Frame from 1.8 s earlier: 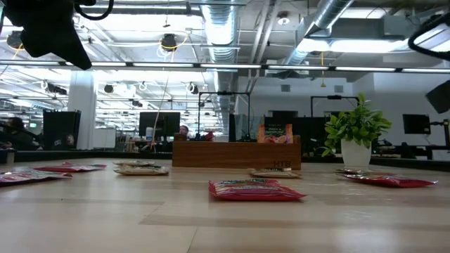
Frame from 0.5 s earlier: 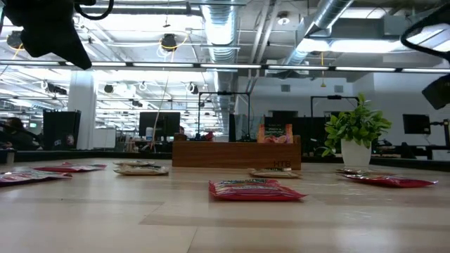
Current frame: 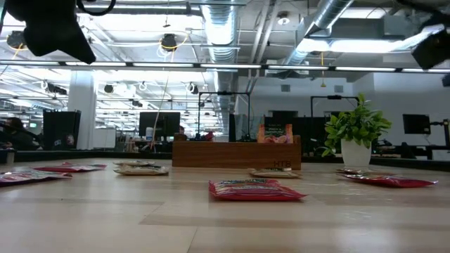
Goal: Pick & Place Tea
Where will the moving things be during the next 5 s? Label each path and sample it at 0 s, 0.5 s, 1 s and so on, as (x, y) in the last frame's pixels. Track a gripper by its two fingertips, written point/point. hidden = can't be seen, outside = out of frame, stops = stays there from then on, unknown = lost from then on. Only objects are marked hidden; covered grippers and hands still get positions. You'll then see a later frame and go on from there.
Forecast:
red tea packet: hidden (448, 97) (367, 81) (275, 50) (243, 49) (238, 44) (239, 44) (239, 45) (237, 52) (233, 64) (234, 76)
robot's left gripper: (94, 61)/(94, 61) (118, 50)/(118, 50) (170, 30)/(170, 30) (208, 27)/(210, 20) (230, 20)/(232, 9) (243, 33)/(246, 24) (248, 29)/(249, 27) (248, 31)/(249, 28) (245, 37)/(246, 34) (238, 51)/(238, 50) (238, 65)/(238, 65)
robot's right gripper: outside outside (365, 59)/(365, 59) (275, 34)/(275, 34) (249, 32)/(249, 32) (244, 30)/(244, 30) (245, 29)/(245, 29) (245, 30)/(245, 30) (246, 31)/(246, 32) (259, 33)/(258, 34) (284, 39)/(282, 42)

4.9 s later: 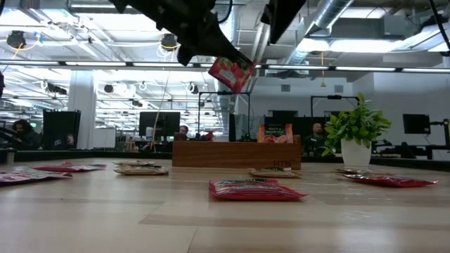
red tea packet: (232, 70) (244, 99) (244, 118) (242, 127) (242, 130) (242, 132) (240, 134) (236, 144) stops
robot's left gripper: (237, 57)/(237, 57) (254, 81)/(254, 81) (245, 105)/(245, 105) (241, 106)/(241, 106) (244, 118)/(244, 118) (244, 119)/(244, 119) (242, 120)/(242, 120) (240, 124)/(243, 122) (224, 102)/(228, 98) (167, 77)/(170, 70) (141, 79)/(144, 74)
robot's right gripper: (275, 40)/(273, 43) (308, 11)/(307, 13) outside outside outside outside outside outside outside (347, 34)/(345, 35) (367, 106)/(363, 107)

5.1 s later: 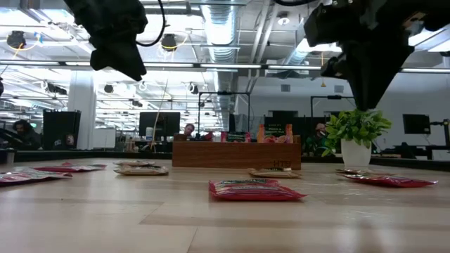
red tea packet: (390, 181) (390, 181) (390, 181) (381, 179) (381, 176) (353, 151) (302, 111) (250, 72) (238, 93) (233, 122) (236, 129)
robot's left gripper: (141, 79)/(145, 74) (142, 79)/(145, 74) (141, 79)/(145, 74) (141, 79)/(145, 74) (141, 79)/(145, 74) (155, 65)/(158, 56) (211, 44)/(212, 33) (212, 61)/(215, 54) (157, 74)/(160, 71) (131, 66)/(134, 63) (132, 66)/(134, 63)
robot's right gripper: (368, 109)/(363, 111) (362, 145)/(354, 146) (374, 177)/(366, 177) (376, 182)/(369, 182) (373, 177)/(372, 177) (318, 103)/(318, 103) (274, 58)/(274, 58) (261, 61)/(261, 61) (247, 85)/(247, 85) (241, 113)/(241, 113) (241, 120)/(241, 120)

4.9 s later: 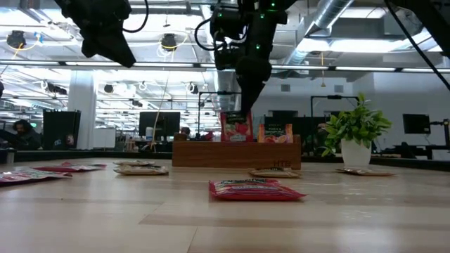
red tea packet: (236, 127) (235, 135) (234, 143) (234, 148) stops
robot's left gripper: (132, 66)/(134, 63) (132, 66)/(134, 62) (132, 66)/(134, 62) (132, 66)/(134, 62) (132, 65)/(134, 61) (133, 64)/(135, 60) (133, 64)/(135, 59) (137, 59)/(138, 55) (138, 57)/(139, 53) (149, 67)/(149, 61) (143, 81)/(143, 75)
robot's right gripper: (243, 115)/(243, 115) (240, 129)/(240, 129) (242, 130)/(243, 130) (246, 121)/(246, 121) (275, 69)/(268, 75) (255, 82)/(250, 88) (259, 111)/(256, 116) (255, 144)/(252, 148) (257, 158)/(255, 162) (263, 176)/(261, 177) (276, 200)/(274, 200)

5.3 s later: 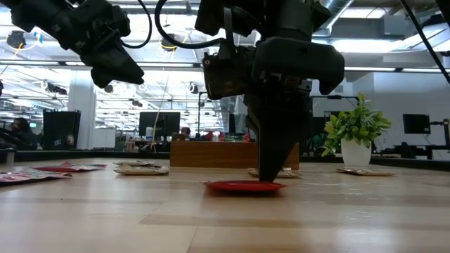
red tea packet: (245, 186) (242, 176) (239, 166) (238, 151) (241, 131) (242, 115) (232, 117) (228, 122) (230, 129) (229, 134) (232, 138)
robot's right gripper: (276, 200)/(276, 200) (268, 178)/(268, 178) (272, 169)/(272, 169) (258, 117)/(258, 117) (249, 91)/(249, 91) (244, 95)/(244, 95) (233, 94)/(233, 94) (230, 100)/(230, 100) (231, 108)/(231, 108) (234, 116)/(234, 116) (238, 116)/(238, 116)

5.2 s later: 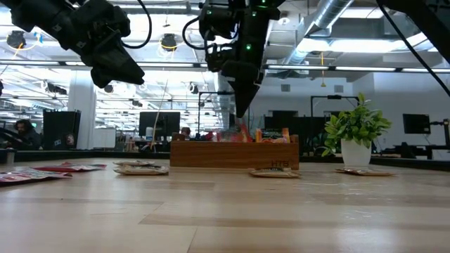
robot's left gripper: (144, 81)/(144, 75) (143, 81)/(143, 75) (120, 100)/(119, 94) (97, 120)/(95, 116) (84, 143)/(83, 139) (74, 157)/(73, 154) (81, 160)/(80, 159) (83, 150)/(80, 150) (81, 168)/(76, 169) stops
robot's right gripper: (239, 117)/(239, 116) (246, 116)/(248, 115) (269, 70)/(267, 72) (323, 59)/(323, 64) (340, 42)/(340, 50) (341, 37)/(339, 47) stops

